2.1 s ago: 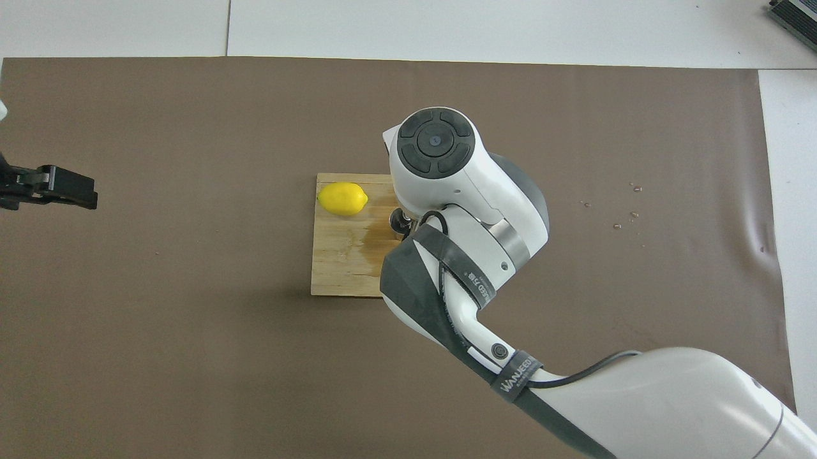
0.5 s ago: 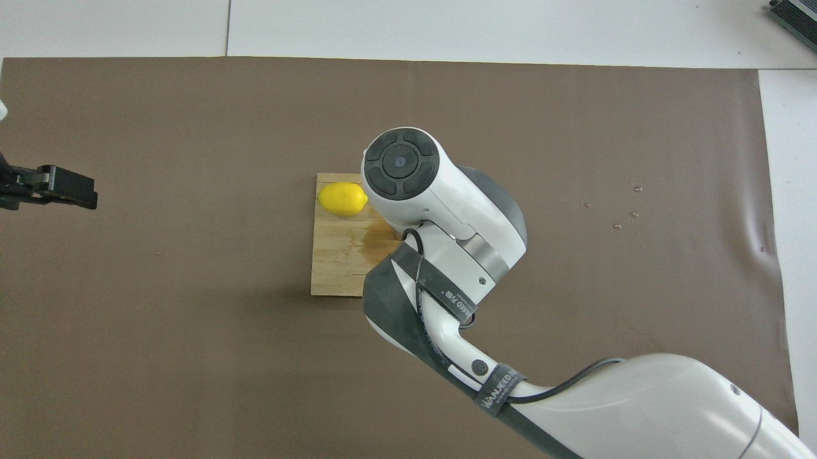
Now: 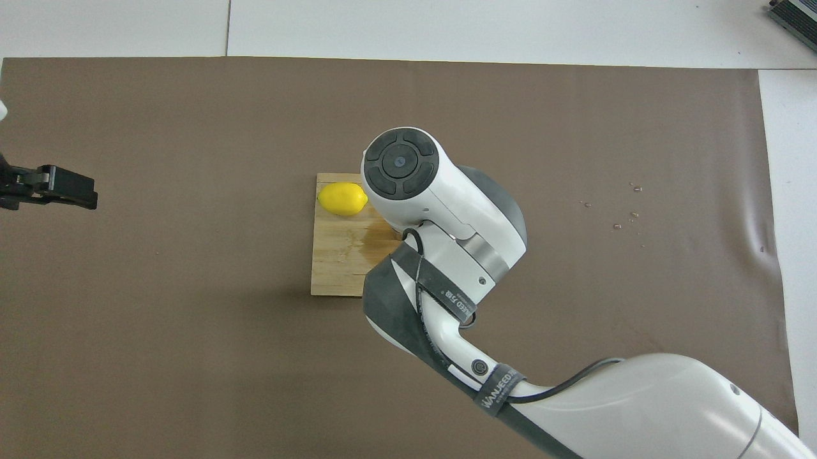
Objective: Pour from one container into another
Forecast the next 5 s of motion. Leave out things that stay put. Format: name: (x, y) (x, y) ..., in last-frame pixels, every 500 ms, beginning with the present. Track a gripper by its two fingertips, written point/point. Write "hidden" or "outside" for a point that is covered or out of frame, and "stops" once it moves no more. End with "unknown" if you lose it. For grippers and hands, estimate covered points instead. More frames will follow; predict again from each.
small clear glass: hidden (410, 198) (462, 163) (562, 145) (632, 162) (637, 186) (641, 222) (643, 229) (642, 229) (640, 227) (637, 224)
robot's right gripper: (427, 209)/(419, 234) (416, 199)/(407, 224) (477, 158)/(467, 185) (570, 126)/(561, 149) (627, 153)/(622, 176) (623, 188)/(621, 211) (629, 208)/(630, 231) (634, 217)/(635, 239) (635, 216)/(636, 239) (634, 213)/(636, 243) (642, 179)/(640, 226)

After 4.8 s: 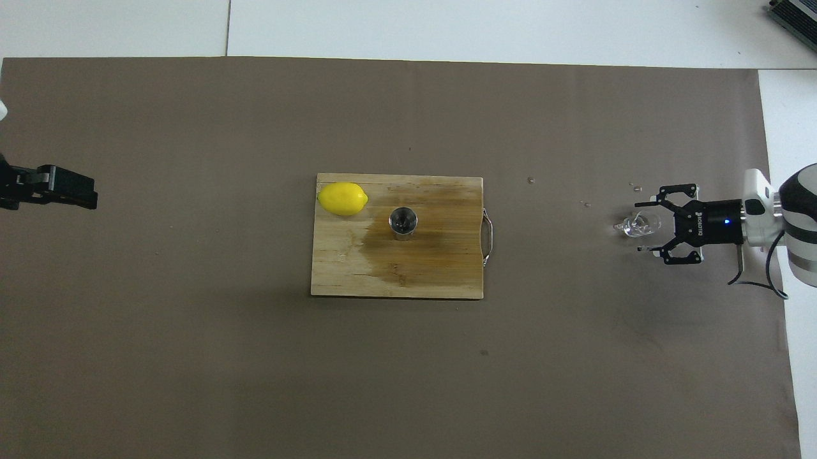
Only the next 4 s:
robot's right gripper: (635, 198)/(637, 242) (660, 162)/(653, 210) (687, 144)/(659, 172) (710, 156)/(657, 159) outside/(755, 200) outside/(771, 214) (808, 227)/(734, 224) (807, 233)/(735, 226) (816, 231)/(745, 220)

